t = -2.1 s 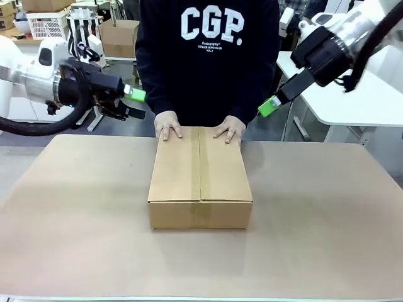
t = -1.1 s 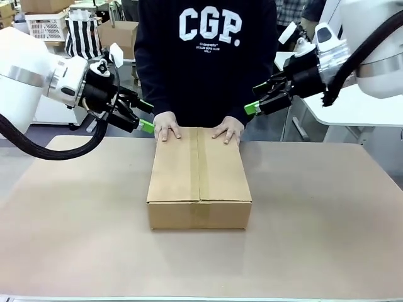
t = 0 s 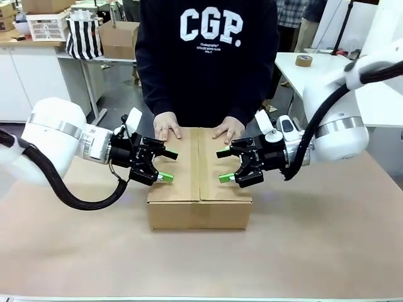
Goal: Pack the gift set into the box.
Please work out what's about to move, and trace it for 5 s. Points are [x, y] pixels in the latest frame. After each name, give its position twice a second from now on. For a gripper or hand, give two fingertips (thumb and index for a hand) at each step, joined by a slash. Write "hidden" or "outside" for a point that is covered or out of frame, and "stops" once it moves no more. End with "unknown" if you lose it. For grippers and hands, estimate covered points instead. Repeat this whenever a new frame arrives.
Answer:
brown packing tape roll: [303, 60] [303, 59] [303, 60] [304, 60] [303, 60] [304, 60] [304, 60] [304, 60] [303, 60] [271, 50] [207, 64]
hand on the left: [179, 138]/[165, 140] [179, 137]/[165, 140] [179, 137]/[165, 140] [180, 137]/[166, 140] [180, 137]/[166, 140] outside outside outside [247, 135]/[252, 138] [256, 85]/[258, 91] [202, 58]/[200, 73]
hand on the right: [213, 137]/[227, 143] [213, 137]/[227, 142] [213, 137]/[226, 142] [214, 137]/[227, 142] [213, 137]/[227, 142] [232, 120]/[239, 124] [261, 91]/[263, 94] [299, 52]/[300, 55] [300, 62]/[310, 59] [268, 39]/[279, 48] [217, 58]/[223, 71]

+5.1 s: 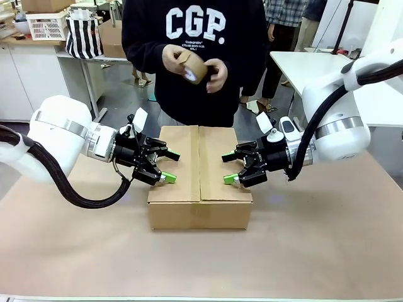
brown packing tape roll: [192, 67] [209, 79] [210, 87] [201, 103] [200, 118] [202, 130] [203, 133] [203, 132] [202, 126] [201, 118] [199, 112]
hand on the left: [188, 53]/[185, 71] [211, 52]/[202, 75] [212, 75]/[212, 84] [204, 109]/[203, 120] [201, 186]/[202, 196] [202, 217]/[201, 229] [201, 225]/[191, 237] [222, 187]/[220, 201] [222, 154]/[225, 170] [210, 125]/[213, 143] [200, 103]/[204, 122]
hand on the right: [205, 64]/[211, 78] [214, 69]/[218, 77] [214, 76]/[217, 83] [199, 86]/[210, 97] [201, 109]/[210, 119] [203, 125]/[213, 134] [203, 128]/[213, 138] [205, 125]/[213, 136] [204, 117]/[211, 128] [201, 107]/[209, 117] [200, 100]/[207, 109]

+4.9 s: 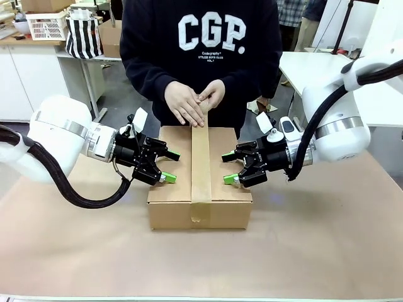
brown packing tape roll: [200, 111] [199, 115] [198, 119] [213, 121] [230, 122] [249, 130] [251, 136] [248, 143] hidden hidden hidden
hand on the left: [200, 102]/[204, 121] [200, 108]/[203, 125] [200, 113]/[201, 129] [200, 119]/[202, 131] [201, 124]/[204, 133] [205, 114]/[207, 122] outside outside outside outside [157, 137]/[151, 142]
hand on the right: [200, 99]/[207, 108] [200, 106]/[206, 114] [200, 113]/[205, 120] [213, 114]/[219, 121] [228, 115]/[237, 120] [245, 128]/[254, 130] [247, 132]/[254, 137] [244, 138]/[250, 143] [245, 140]/[250, 145] outside [246, 140]/[252, 145]
robot's left gripper: [176, 180]/[180, 158] [176, 180]/[180, 158] [176, 180]/[180, 158] [176, 180]/[180, 158] [176, 180]/[180, 158] [176, 181]/[180, 158] [176, 181]/[180, 158] [176, 181]/[180, 158] [176, 180]/[180, 158] [166, 152]/[169, 137] [104, 128]/[111, 129]
robot's right gripper: [222, 161]/[224, 180] [222, 161]/[224, 180] [222, 161]/[224, 180] [222, 161]/[224, 180] [222, 161]/[224, 180] [222, 161]/[224, 180] [222, 161]/[224, 180] [222, 161]/[224, 180] [222, 161]/[224, 180] [244, 139]/[243, 150] [315, 120]/[317, 110]

